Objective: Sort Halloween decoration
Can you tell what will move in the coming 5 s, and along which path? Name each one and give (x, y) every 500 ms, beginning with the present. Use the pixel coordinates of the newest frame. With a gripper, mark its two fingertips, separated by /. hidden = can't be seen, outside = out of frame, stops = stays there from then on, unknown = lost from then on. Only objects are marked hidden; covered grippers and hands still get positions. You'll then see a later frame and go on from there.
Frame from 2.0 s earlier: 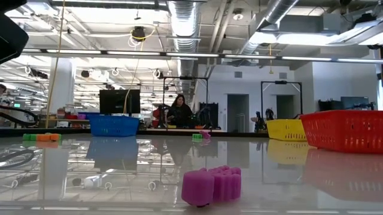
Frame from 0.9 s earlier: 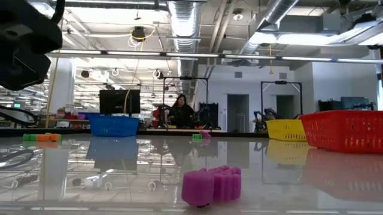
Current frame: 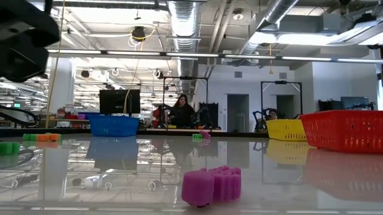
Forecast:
flat green toy: (7, 148) (7, 148) (7, 148) (7, 148) (7, 148) (7, 145) (6, 142) (121, 66) (126, 106) hidden hidden
robot's left gripper: outside outside (33, 104)/(8, 104) (27, 118)/outside (23, 134)/outside outside (23, 138)/(23, 138) (136, 59)/(137, 59) (134, 103)/(134, 103) (122, 127)/(122, 127) (136, 109)/(138, 107)

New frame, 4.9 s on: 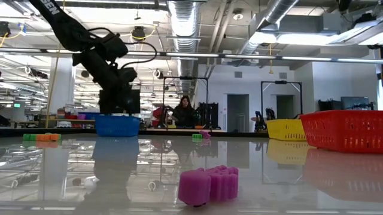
purple toy: (205, 134) (205, 134) (205, 134) (205, 135) (208, 133) (217, 122) (243, 96) (281, 116) hidden hidden hidden
robot's left gripper: (135, 112)/(136, 111) (143, 85)/(146, 76) (148, 41)/(149, 30) (151, 41)/(153, 29) (153, 43)/(155, 32) (153, 39)/(156, 27) stops
robot's right gripper: outside (236, 47)/(245, 59) (207, 109)/(218, 112) (196, 135)/(208, 136) (207, 141)/(210, 141) (206, 119)/(207, 119) (243, 94)/(244, 95) (280, 116)/(282, 117) (243, 87)/(254, 98) (209, 113)/(222, 120) (190, 129)/(205, 132)

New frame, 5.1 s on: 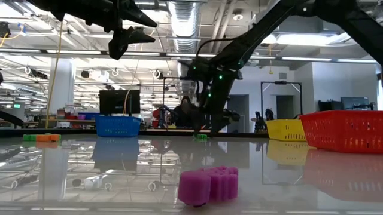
green spider toy: (200, 136) (193, 126) (185, 130) (183, 135) stops
robot's left gripper: (154, 38)/(156, 25) (153, 32)/(154, 17) (155, 25)/(155, 9) outside outside (149, 8)/outside (152, 9)/outside (154, 17)/(156, 2) (157, 17)/(159, 3) (151, 73)/(156, 64) (178, 118)/(182, 114)
robot's right gripper: (194, 135)/(209, 137) (198, 141)/(199, 141) (186, 94)/(186, 94) (163, 96)/(169, 102) (184, 112)/(187, 115) (184, 130)/(188, 133) (186, 129)/(189, 131) (185, 129)/(187, 130) (187, 132)/(187, 131) (213, 87)/(215, 89) (258, 6)/(262, 14)

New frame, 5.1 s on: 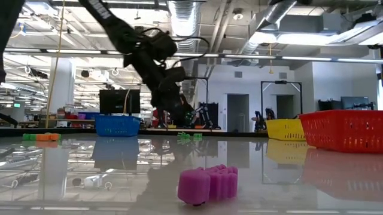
green spider toy: (183, 135) (183, 135) (184, 135) (179, 134) (154, 86) (129, 112) hidden hidden hidden hidden hidden
robot's left gripper: (181, 117)/(185, 115) (176, 134)/(177, 131) (183, 135)/(187, 135) (173, 140)/(174, 140) (154, 91)/(154, 91) (129, 111)/(133, 110) (169, 107)/(178, 99) (190, 124)/(199, 119) (193, 136)/(203, 134) (191, 136)/(191, 136) (198, 132)/(200, 131)
robot's right gripper: outside/(269, 4) outside outside outside outside/(298, 1) outside/(298, 0) outside outside outside outside outside

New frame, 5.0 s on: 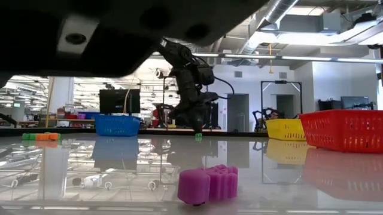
small green toy: (199, 136) (201, 135) (201, 135) (203, 135) (208, 135) (210, 135) stops
robot's left gripper: (198, 132)/(200, 131) (196, 133)/(206, 130) (197, 133)/(208, 130) (199, 136)/(208, 132) (206, 133)/(210, 130) (214, 100)/(215, 99) (189, 59)/(190, 58) (167, 36)/(167, 35) stops
robot's right gripper: outside outside outside outside outside outside (227, 45)/(232, 52) (200, 101)/(210, 107) (196, 121)/(205, 123) (206, 130)/(214, 132) (204, 132)/(208, 133)

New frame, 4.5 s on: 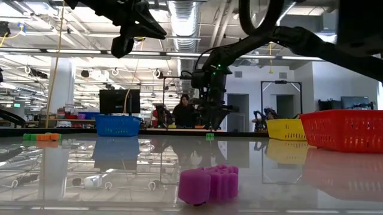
small green toy: (210, 135) (212, 136) (214, 136) (228, 137) (242, 137) (242, 137) (241, 137) (239, 137) (237, 137) (232, 138) (228, 138)
robot's right gripper: (206, 130)/(214, 132) (204, 132)/(208, 133) (214, 142)/(215, 142) (228, 142)/(228, 142) (214, 130)/(218, 129) (223, 107)/(235, 110) (232, 139)/(244, 141) (236, 152)/(243, 154) (233, 137)/(233, 137) (222, 112)/(224, 113) (214, 147)/(235, 152)

